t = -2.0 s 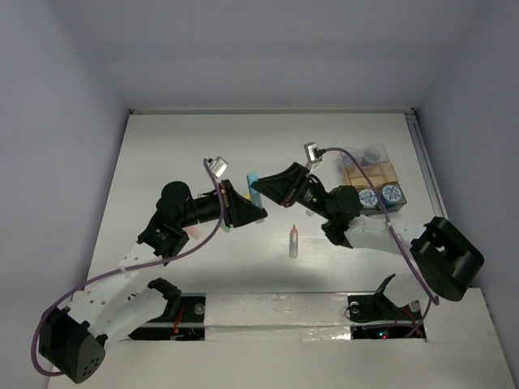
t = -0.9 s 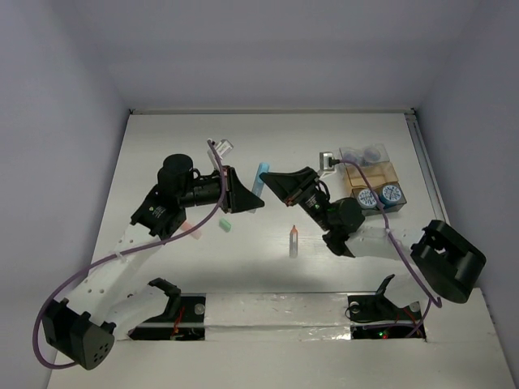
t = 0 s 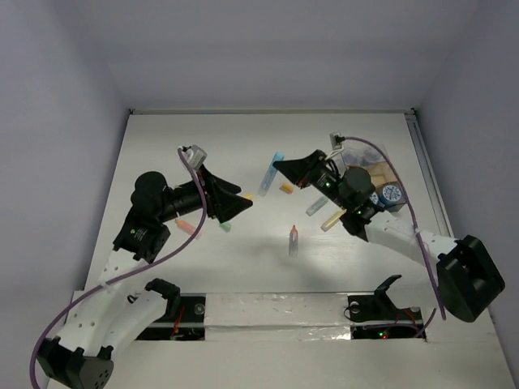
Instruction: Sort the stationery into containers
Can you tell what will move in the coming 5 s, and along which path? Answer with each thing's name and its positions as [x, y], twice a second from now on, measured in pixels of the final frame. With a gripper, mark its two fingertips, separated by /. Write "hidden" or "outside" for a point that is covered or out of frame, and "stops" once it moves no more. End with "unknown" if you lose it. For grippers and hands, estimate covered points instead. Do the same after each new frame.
blue highlighter: [271, 174] [354, 144] [373, 167] [371, 173] [369, 180] stops
orange-tipped grey highlighter: [294, 241] [294, 241] [294, 241] [294, 241] [294, 241] [294, 241] [294, 241] [294, 241] [292, 236] [267, 196] [242, 190]
robot's left gripper: [242, 189]/[252, 201] [228, 196]/[246, 213] [220, 198]/[241, 213] [219, 198]/[241, 213] [219, 198]/[240, 212] [209, 194]/[234, 205] [202, 193]/[228, 200] [203, 194]/[230, 201] [209, 196]/[234, 204] [223, 201]/[241, 209] [227, 203]/[241, 210]
robot's right gripper: [274, 161]/[276, 162] [356, 135]/[359, 137] [383, 155]/[386, 159] [380, 164]/[382, 167] [373, 160]/[384, 174] [308, 176]/[325, 179] [284, 244]/[304, 239] [285, 238]/[300, 235] [288, 231]/[294, 230] [262, 188]/[268, 187] [239, 184]/[244, 183]

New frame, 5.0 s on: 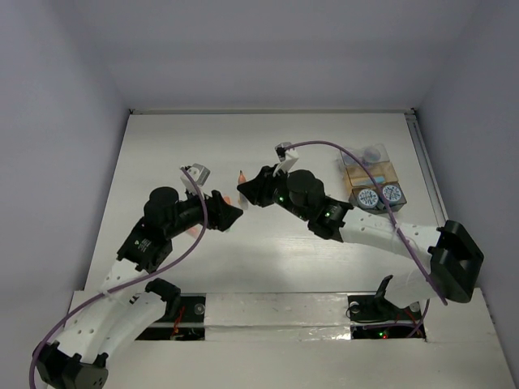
orange-tipped grey highlighter: [242, 190] [235, 191] [227, 192] [217, 192] [195, 184] stops
red-orange highlighter cap: [227, 203] [227, 203] [227, 203] [227, 203] [227, 203] hidden [227, 203] [235, 209] [264, 226] [269, 226] [269, 227]
robot's left gripper: [227, 203]/[241, 210] [231, 204]/[237, 208] [230, 204]/[232, 205] [222, 199]/[224, 200] [201, 190]/[204, 191] stops
robot's right gripper: [239, 184]/[244, 183] [221, 191]/[226, 190] [221, 191]/[232, 187] [248, 186]/[251, 185] [227, 210]/[237, 204] [220, 206]/[231, 200] [224, 203]/[229, 201] [233, 202]/[237, 199] [263, 225]/[267, 222] [264, 227]/[272, 219] [259, 226]/[272, 217]

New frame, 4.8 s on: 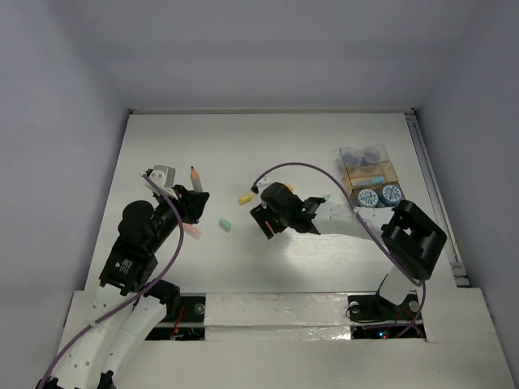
orange-tipped grey highlighter: [196, 184] [196, 184] [196, 184] [196, 184] [196, 184] [196, 184] [197, 184] [207, 188] [220, 193] [226, 195] [224, 195]
red-orange highlighter cap: [269, 227] hidden hidden hidden [269, 227] hidden [270, 223] [264, 199] [256, 170] [234, 162] [220, 167]
robot's left gripper: [204, 191]/[207, 192] [203, 191]/[206, 192] [203, 191]/[206, 192] [203, 191]/[206, 192] [204, 191]/[207, 192] [204, 191]/[207, 192] [204, 192]/[207, 192] [212, 194]/[215, 195] [230, 204]/[232, 205] stops
robot's right gripper: [263, 228]/[278, 216] [254, 243]/[267, 234] [250, 244]/[265, 236] [253, 238]/[270, 230] [257, 231]/[276, 223] [259, 226]/[276, 219] [265, 221]/[277, 216] [267, 219]/[273, 216] [257, 173]/[263, 172] [229, 152]/[234, 152] [214, 163]/[220, 161]

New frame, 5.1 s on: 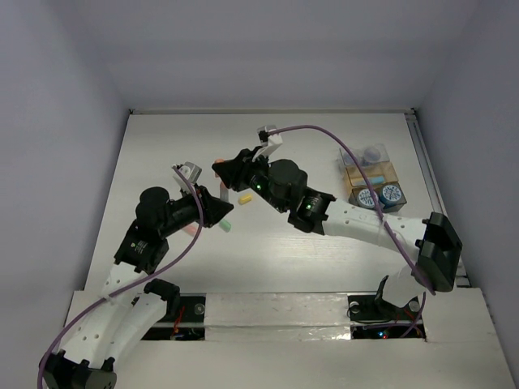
orange-tipped grey highlighter: [224, 194] [224, 194] [221, 193] [218, 192] [217, 197] [218, 215] [221, 220] [264, 191] [343, 166] [373, 169] [368, 174]
red-orange highlighter cap: [220, 168] [219, 164] [218, 168] [217, 175] [217, 182] [217, 201] [221, 207] [267, 177] [352, 154] hidden hidden
robot's left gripper: [229, 203]/[232, 204] [229, 203]/[232, 204] [226, 201]/[229, 202] [224, 201]/[226, 202] [223, 206]/[225, 207] [223, 225]/[226, 225] [221, 233]/[223, 234] [217, 203]/[232, 209] [216, 198]/[237, 210] stops
robot's right gripper: [215, 162]/[221, 161] [214, 158]/[220, 157] [213, 162]/[220, 161] [210, 172]/[216, 170] [209, 180]/[215, 178] [212, 201]/[217, 200] [213, 211]/[218, 210] [250, 179]/[255, 179] [368, 135]/[373, 139] [393, 153]/[397, 158] [384, 156]/[388, 161]

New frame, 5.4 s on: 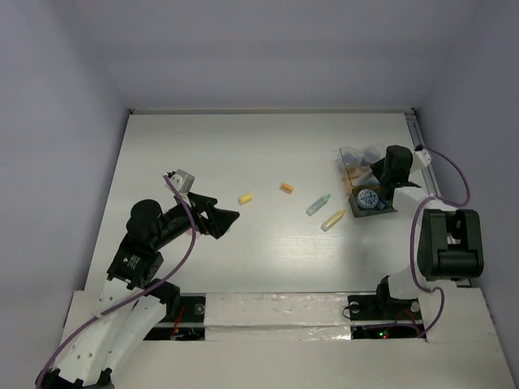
green highlighter: [318, 205] [318, 205] [318, 205] [318, 205] [317, 204] [316, 199] [305, 193] [241, 188] [224, 191] [217, 191] [218, 192]
robot's left gripper: [217, 199]/[239, 212] [215, 198]/[237, 210] [211, 197]/[234, 208] [211, 197]/[235, 208] [212, 198]/[235, 208] [213, 198]/[236, 208] [217, 200]/[239, 210] [220, 202]/[241, 210] [222, 202]/[235, 207] [224, 203]/[228, 204] [221, 204]/[224, 205]
robot's right gripper: [379, 162]/[384, 169] [365, 148]/[377, 157] [303, 191]/[321, 193] [303, 204]/[323, 207] [308, 201]/[323, 202] [311, 197]/[322, 198] [310, 188]/[315, 188] [232, 182]/[238, 180] [220, 185]/[225, 184] [212, 186]/[218, 185] [213, 188]/[218, 187]

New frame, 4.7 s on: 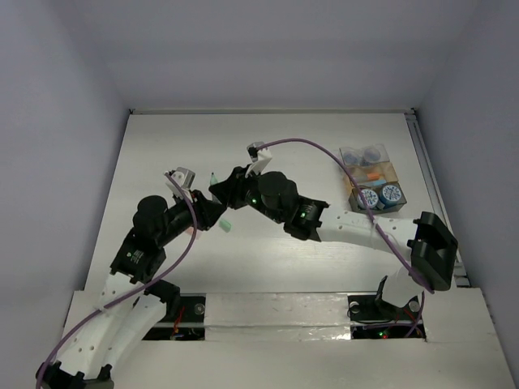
green highlighter: [216, 190] [219, 194] [220, 195] [214, 190] [197, 183] [191, 181] stops
green highlighter cap: [225, 224] [225, 224] [225, 224] [225, 224] [225, 224] hidden [225, 224] [225, 224] [224, 223] [222, 220] [222, 211]
robot's left gripper: [221, 203]/[224, 204] [222, 206]/[225, 207] [223, 207]/[226, 209] [221, 203]/[223, 204] [198, 192]/[202, 193] stops
robot's right gripper: [211, 186]/[216, 184] [215, 191]/[220, 189] [217, 192]/[223, 191] [243, 186]/[253, 182] [233, 226]/[241, 221] [214, 247]/[226, 239] [212, 234]/[226, 227] [215, 226]/[234, 218] [210, 218]/[229, 210] [215, 214]/[228, 207] [222, 213]/[238, 208]

